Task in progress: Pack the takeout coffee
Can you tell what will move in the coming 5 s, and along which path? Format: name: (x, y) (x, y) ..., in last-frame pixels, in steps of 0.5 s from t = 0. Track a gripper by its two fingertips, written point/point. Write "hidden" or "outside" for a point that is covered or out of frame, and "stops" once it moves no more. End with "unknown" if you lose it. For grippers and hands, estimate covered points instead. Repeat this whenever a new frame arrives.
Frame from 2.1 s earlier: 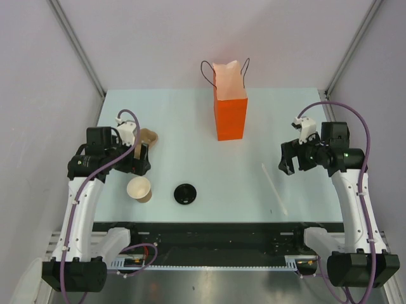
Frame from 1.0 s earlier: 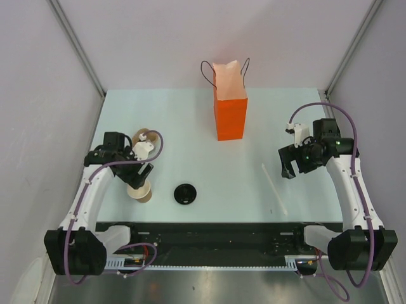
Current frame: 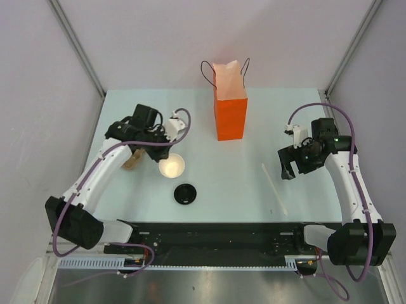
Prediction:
brown paper cup: (171, 166) (203, 178) (212, 182) (213, 186) stops
black cup lid: (185, 194) (185, 194) (185, 194) (185, 194) (185, 194) (185, 194) (185, 194) (185, 180) (194, 153) (209, 156) (210, 161)
robot's left gripper: (167, 157)/(167, 157) (203, 170)/(203, 170) (210, 173)/(210, 173) (203, 166)/(209, 175) (174, 177)/(174, 197) (182, 194)/(176, 207) (182, 200)/(179, 207) (178, 201)/(178, 201) (195, 167)/(195, 167) (204, 165)/(204, 165) (206, 164)/(206, 164)
robot's right gripper: (283, 177)/(302, 169) (284, 178)/(303, 171) (281, 178)/(300, 172) (281, 180)/(299, 173) (282, 176)/(300, 167) (281, 178)/(298, 170) (280, 179)/(297, 172) (280, 173)/(297, 165) (281, 135)/(299, 118) (279, 144)/(298, 121) (260, 140)/(273, 117)

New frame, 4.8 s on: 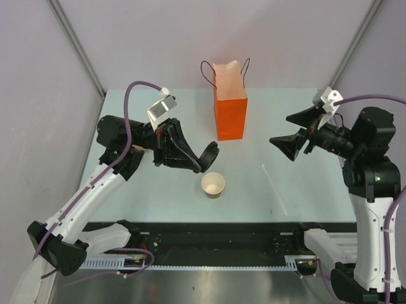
black cup lid: (208, 157) (212, 165) (215, 169) (216, 170) (217, 172) (218, 172) (219, 172) (214, 167) (217, 172) (216, 175) (214, 178)
robot's left gripper: (202, 166)/(202, 166) (212, 163)/(212, 163) (212, 168)/(212, 168) (215, 168)/(215, 168) (216, 172)/(216, 172) (217, 171)/(217, 171) (216, 172)/(209, 168) (168, 115)/(179, 118) (143, 134)/(157, 129) (153, 153)/(164, 149) (166, 166)/(173, 164)
robot's right gripper: (271, 138)/(286, 118) (248, 152)/(257, 128) (243, 168)/(247, 152) (229, 175)/(230, 163) (223, 170)/(224, 161) (222, 168)/(222, 164) (223, 167)/(223, 167) (219, 157)/(219, 157) (222, 164)/(222, 164) (221, 167)/(221, 167) (218, 170)/(218, 170)

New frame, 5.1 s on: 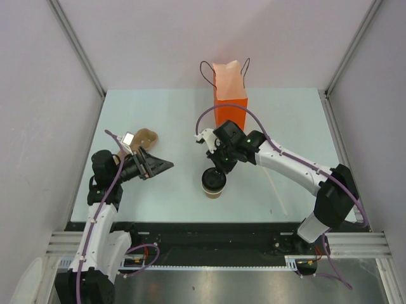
robot's left gripper: (167, 166)/(173, 164) (167, 166)/(173, 163) (167, 166)/(173, 163) (167, 167)/(173, 164) (167, 167)/(173, 164) (187, 173)/(191, 173) (213, 178)/(213, 178) (215, 180)/(215, 180) stops
robot's right gripper: (218, 170)/(218, 170) (218, 171)/(218, 171) (218, 172)/(218, 172) (216, 174)/(217, 173) (214, 177)/(220, 168) (222, 161)/(226, 156) (218, 178)/(219, 178) (215, 180)/(216, 180) stops

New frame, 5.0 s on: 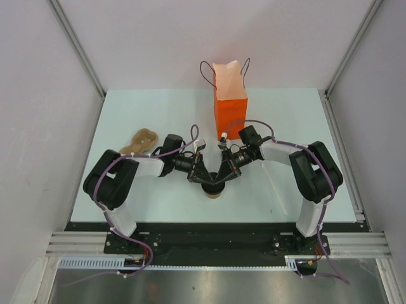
robot's left gripper: (214, 183)/(214, 183) (214, 183)/(214, 183) (216, 180)/(216, 180) (215, 181)/(215, 181) (215, 182)/(215, 182) (214, 181)/(214, 181) (215, 168)/(215, 168) (205, 171)/(206, 173) (209, 183)/(210, 186) (212, 185)/(212, 187) (216, 188)/(216, 189)
robot's right gripper: (215, 182)/(216, 183) (215, 182)/(216, 183) (214, 181)/(215, 181) (212, 188)/(213, 189) (213, 189)/(213, 189) (213, 189)/(213, 189) (214, 182)/(215, 182) (219, 169)/(222, 169) (217, 173)/(220, 172) (210, 179)/(212, 179) (210, 181)/(211, 181)

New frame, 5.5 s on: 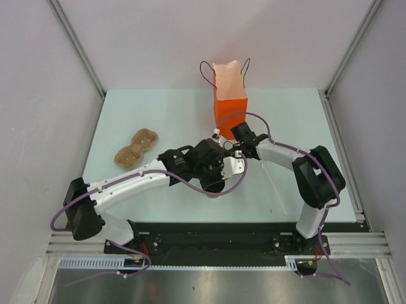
robot's left gripper: (218, 179)/(219, 181) (216, 186)/(216, 187) (219, 179)/(219, 181) (217, 189)/(217, 191) (222, 178)/(222, 180) (216, 190)/(217, 191) (221, 177)/(221, 178) (217, 186)/(217, 188) (222, 177)/(222, 179) (217, 189)/(218, 190) (206, 163)/(210, 172)

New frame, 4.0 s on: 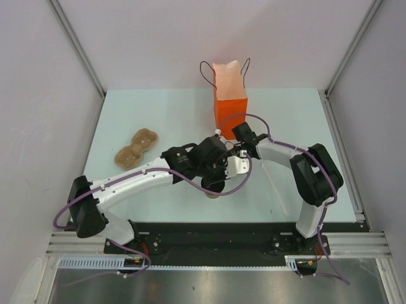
brown paper cup: (213, 186) (213, 186) (213, 186) (213, 186) (213, 186) (213, 186) (213, 186) (213, 186) (208, 175) (198, 153) (189, 134)
black cup lid: (213, 183) (213, 183) (213, 183) (213, 183) (213, 183) (213, 183) (213, 183) (213, 183) (208, 172) (198, 150) (188, 130)
robot's left gripper: (222, 177)/(222, 179) (217, 188)/(218, 190) (204, 161)/(208, 170) (197, 172)/(202, 177) (199, 169)/(208, 178) (207, 165)/(214, 186) (211, 170)/(217, 189) (211, 172)/(218, 191) (212, 173)/(218, 189) (206, 168)/(213, 183) (182, 122)/(193, 131)
robot's right gripper: (210, 181)/(211, 181) (211, 180)/(212, 181) (209, 174)/(212, 175) (225, 173)/(229, 173) (225, 178)/(230, 179) (232, 168)/(242, 169) (237, 163)/(248, 165) stops

